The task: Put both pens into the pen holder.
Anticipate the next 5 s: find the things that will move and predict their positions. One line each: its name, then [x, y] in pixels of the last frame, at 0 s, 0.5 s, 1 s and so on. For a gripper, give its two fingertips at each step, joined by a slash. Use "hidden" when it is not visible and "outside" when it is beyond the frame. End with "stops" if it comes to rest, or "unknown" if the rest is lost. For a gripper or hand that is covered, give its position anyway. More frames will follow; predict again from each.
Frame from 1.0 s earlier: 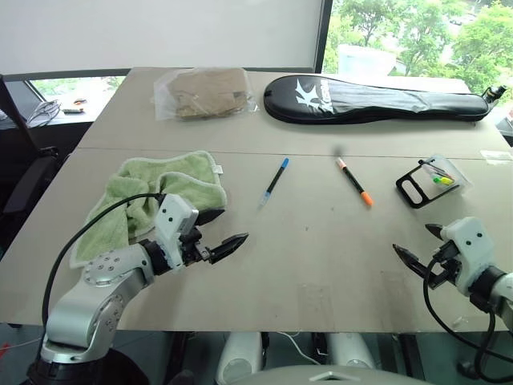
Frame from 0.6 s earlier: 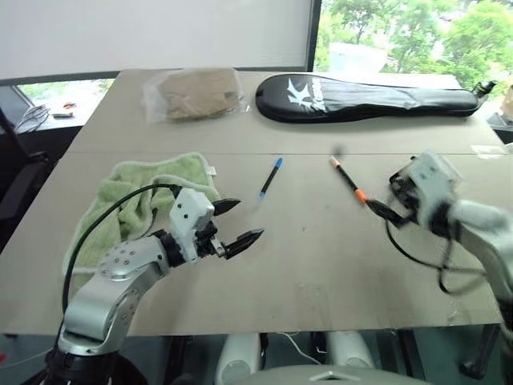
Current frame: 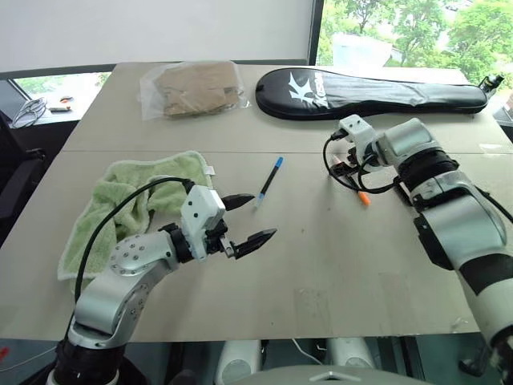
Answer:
orange and black pen: [350, 180] [358, 174] [424, 110] [430, 134] [430, 156] hidden hidden hidden hidden hidden hidden
blue and black pen: [269, 183] [269, 183] [269, 183] [269, 183] [269, 183] [269, 183] [273, 181] [313, 194] [366, 186] [430, 167] [458, 142]
left gripper: [255, 196]/[277, 229] [253, 192]/[278, 225] [274, 169]/[300, 203] [278, 167]/[300, 201] [274, 171]/[294, 199] [271, 181]/[284, 186] [270, 183]/[273, 187] [305, 200]/[307, 206] [310, 195]/[315, 211] [315, 182]/[322, 209] [314, 181]/[322, 208]
right gripper: [350, 163]/[332, 170] [350, 159]/[340, 163] [427, 88]/[420, 87] [433, 111]/[423, 116] [430, 139]/[408, 154] [398, 169]/[365, 200] [385, 204]/[351, 228] [343, 184]/[319, 195] [382, 165]/[364, 171] [434, 143]/[422, 145] [464, 118]/[454, 122]

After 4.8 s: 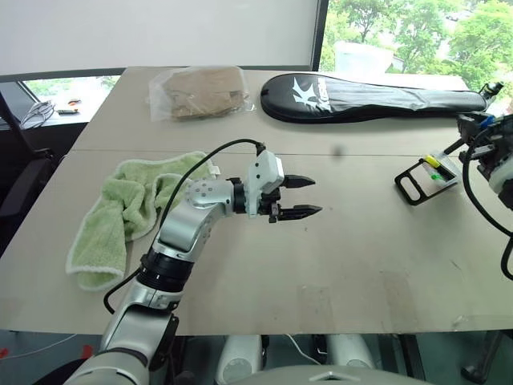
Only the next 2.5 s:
blue and black pen: [462, 141] [454, 143] [450, 127] [444, 156] [440, 175] [440, 179]
left gripper: [316, 182]/[322, 209] [311, 180]/[321, 206] [307, 176]/[317, 202] [311, 175]/[321, 202] [305, 176]/[316, 201] [274, 184]/[289, 205]
right gripper: [468, 115]/[459, 118] [459, 124]/[447, 128] [451, 107]/[442, 111] [448, 136]/[439, 137] [440, 159]/[424, 167] [429, 180]/[395, 199]

